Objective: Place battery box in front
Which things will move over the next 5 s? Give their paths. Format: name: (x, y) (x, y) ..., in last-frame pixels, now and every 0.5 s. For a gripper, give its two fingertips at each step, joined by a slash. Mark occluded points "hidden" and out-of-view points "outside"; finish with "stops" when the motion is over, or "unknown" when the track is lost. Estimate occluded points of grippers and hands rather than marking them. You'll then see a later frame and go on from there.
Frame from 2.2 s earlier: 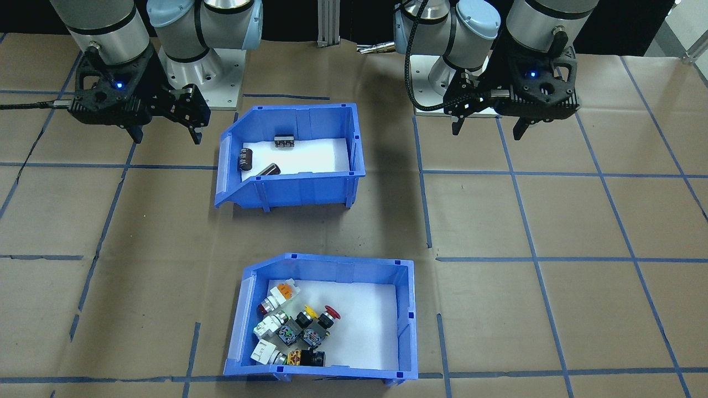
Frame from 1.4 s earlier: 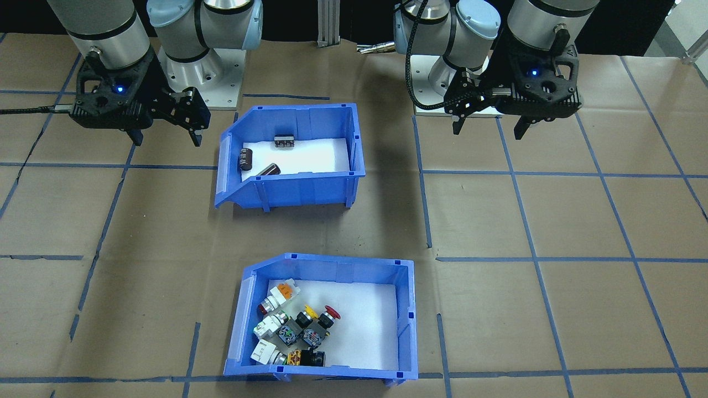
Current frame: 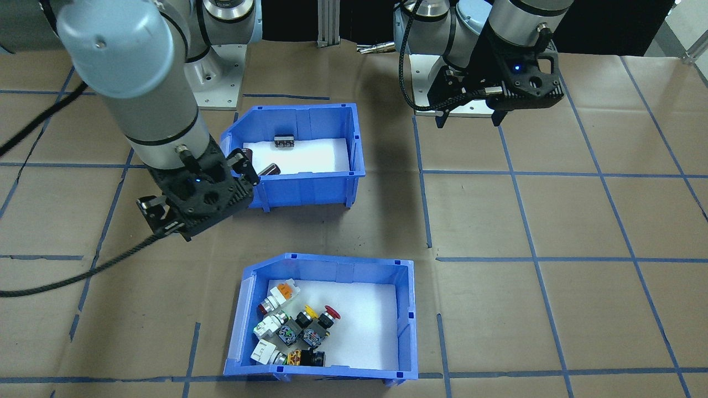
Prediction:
blue bin with black batteries: (291, 157) (291, 157) (291, 157) (291, 157) (291, 157) (291, 157) (291, 157) (291, 157) (302, 164) (317, 173) (343, 192)
blue bin with colourful buttons: (323, 317) (323, 317) (323, 317) (323, 317) (316, 327) (309, 338) (256, 346) (143, 350) (98, 315) (72, 269) (54, 235)
left gripper: (190, 237)/(250, 203) (243, 259)/(284, 227) (296, 282)/(319, 251) (349, 305)/(353, 275) (343, 307)/(345, 284) (333, 308)/(334, 293) (270, 312)/(272, 301) (140, 320)/(145, 310) (96, 281)/(100, 273) (75, 230)/(79, 222) (61, 191)/(64, 185)
right gripper: (440, 127)/(496, 125) (416, 123)/(463, 115) (392, 118)/(430, 105) (368, 114)/(398, 96) (347, 118)/(368, 98) (326, 122)/(338, 100) (313, 126)/(319, 108) (310, 131)/(312, 121) (317, 135)/(318, 127) (326, 139)/(327, 131) (346, 153)/(347, 145)

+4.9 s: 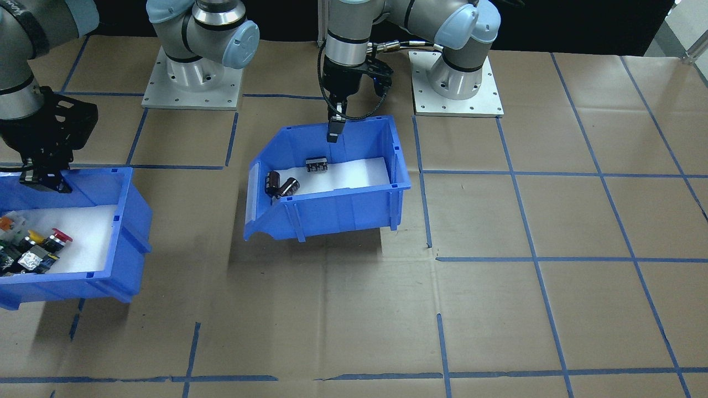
blue bin with black batteries: (327, 179) (383, 225) (384, 265) (349, 302) (335, 307) (323, 311) (310, 315) stops
blue bin with colourful buttons: (53, 235) (56, 232) (60, 230) (63, 228) (92, 215) (122, 202) (153, 189) (187, 180) (222, 170) (256, 166) (279, 170)
left gripper: (60, 192)/(63, 186) (65, 189)/(68, 183) (69, 187)/(72, 181) (73, 186)/(76, 179) (100, 175)/(103, 169) (129, 164)/(132, 157) (158, 153)/(161, 146) (195, 144)/(197, 137) (233, 135)/(234, 128) (268, 131)/(268, 124) (290, 135)/(290, 128)
right gripper: (332, 142)/(333, 134) (383, 182)/(385, 174) (386, 219)/(388, 211) (358, 253)/(360, 245) (348, 261)/(351, 250) (339, 266)/(342, 253) (330, 271)/(334, 256) (364, 222)/(386, 211) (403, 165)/(447, 159) (429, 130)/(486, 131) (434, 128)/(493, 138)

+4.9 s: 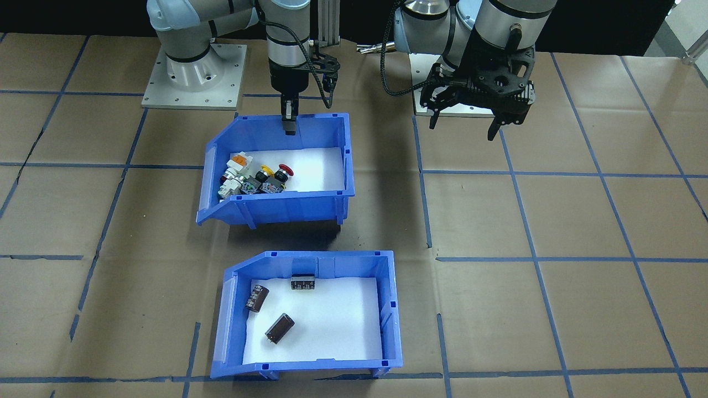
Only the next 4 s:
left gripper: (290, 134)/(290, 127) (292, 137)/(292, 130) (294, 141)/(294, 132) (279, 142)/(283, 131) (247, 141)/(257, 124) (214, 142)/(234, 124) (179, 148)/(215, 140) (144, 153)/(195, 156) (126, 156)/(186, 164)
right gripper: (431, 128)/(491, 139) (440, 126)/(498, 136) (449, 125)/(505, 133) (454, 124)/(510, 132) (455, 125)/(511, 132) (456, 126)/(512, 133) (455, 128)/(511, 135) stops

